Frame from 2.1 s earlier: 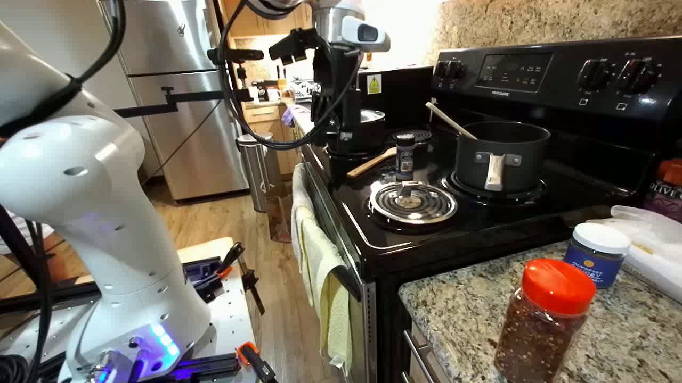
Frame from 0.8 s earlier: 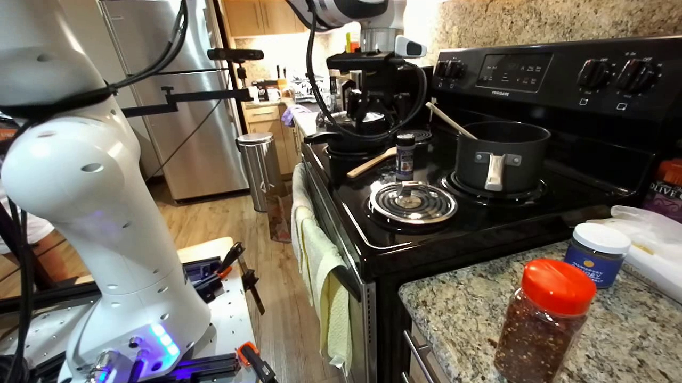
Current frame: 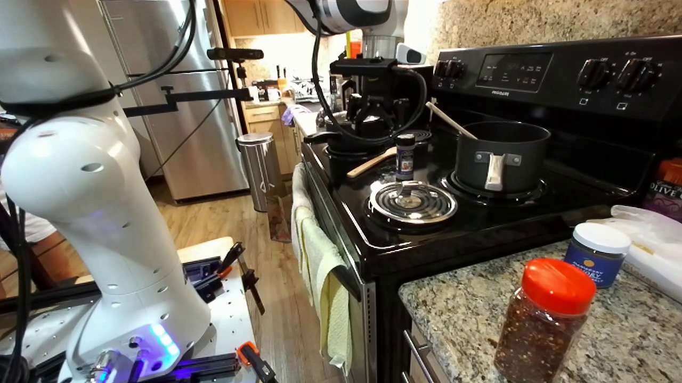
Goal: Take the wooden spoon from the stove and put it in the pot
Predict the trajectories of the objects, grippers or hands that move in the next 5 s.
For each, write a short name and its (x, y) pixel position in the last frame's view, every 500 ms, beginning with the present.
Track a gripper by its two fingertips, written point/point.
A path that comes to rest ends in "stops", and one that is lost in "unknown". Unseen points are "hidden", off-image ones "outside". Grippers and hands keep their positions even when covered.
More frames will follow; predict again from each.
wooden spoon: (374, 162) (374, 162) (374, 162) (374, 162) (374, 162) (374, 162) (374, 162) (376, 159) (378, 146) (379, 132) (389, 111)
gripper: (390, 147)/(359, 141) (370, 160)/(343, 154) (355, 171)/(332, 165) (356, 174)/(333, 168) (362, 174)/(338, 169) (369, 177)/(346, 172) (367, 175)/(356, 173) (366, 170)/(358, 169) (366, 150)/(358, 150) (365, 143)/(358, 142) (372, 128)/(364, 129)

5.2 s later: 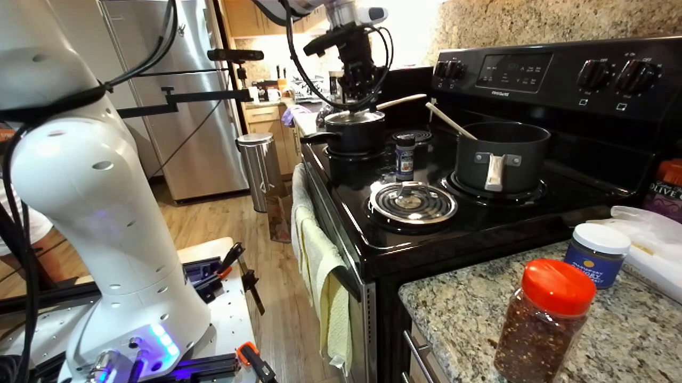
wooden spoon: (393, 102) (389, 77) (388, 77) (397, 78) (402, 78) (406, 83) (412, 100) (426, 102) (448, 93) stops
gripper: (373, 111)/(366, 113) (363, 84)/(355, 87) (356, 84)/(349, 87) (354, 79)/(348, 80) (353, 79)/(348, 80) (360, 82)/(356, 81) (369, 94)/(365, 92) (382, 94)/(379, 91) (397, 82)/(393, 81) (406, 67)/(402, 67) (406, 66)/(401, 68)

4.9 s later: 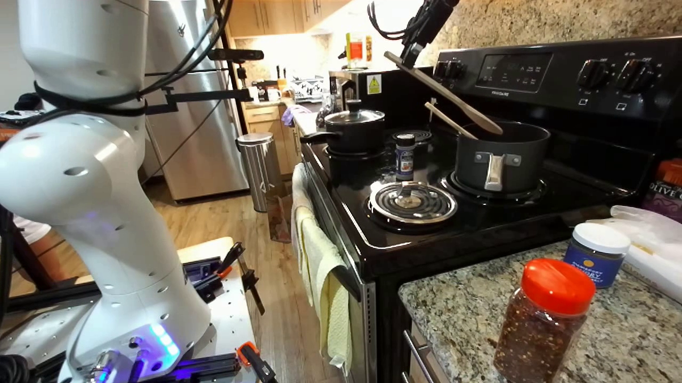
wooden spoon: (448, 95) (452, 93) (456, 93) (460, 101) (467, 120) (468, 131) stops
gripper: (406, 67)/(402, 69) (412, 63)/(407, 65) (414, 64)/(409, 66) (420, 70)/(415, 72) (426, 97)/(422, 96) (430, 108)/(426, 107) (434, 110)/(424, 107) (449, 100)/(431, 95) (461, 70)/(440, 65) (428, 66)/(412, 61) (389, 71)/(376, 63)

